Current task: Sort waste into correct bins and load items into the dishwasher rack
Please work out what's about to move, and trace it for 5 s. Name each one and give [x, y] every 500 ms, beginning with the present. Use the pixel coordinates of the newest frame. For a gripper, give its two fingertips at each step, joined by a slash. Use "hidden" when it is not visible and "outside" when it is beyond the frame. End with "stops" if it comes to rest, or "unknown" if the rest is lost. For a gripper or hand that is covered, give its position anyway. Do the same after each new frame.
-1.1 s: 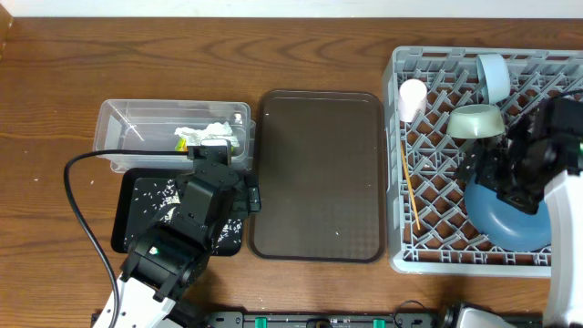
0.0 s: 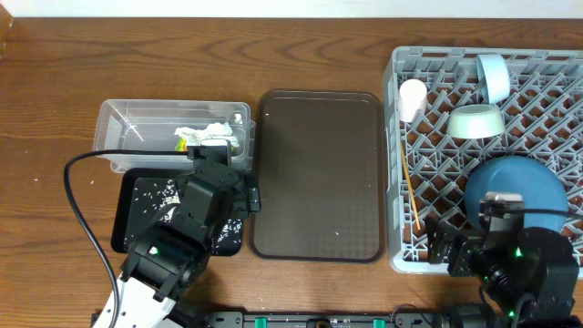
right gripper: [428, 220]/[492, 217] [440, 202]/[504, 197] [452, 185]/[515, 177] [450, 178]/[511, 172] [434, 184]/[489, 180] [424, 187]/[476, 184] stops

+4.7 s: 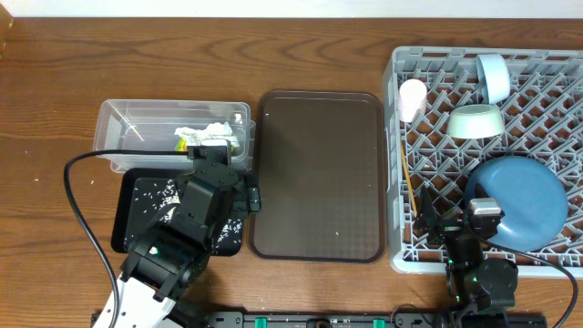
left gripper: [180, 180]/[243, 180] [184, 185]/[244, 184] [188, 190]/[246, 188] [192, 195]/[247, 192] [185, 195]/[236, 194] [164, 197]/[214, 188] [164, 193]/[214, 190] stops

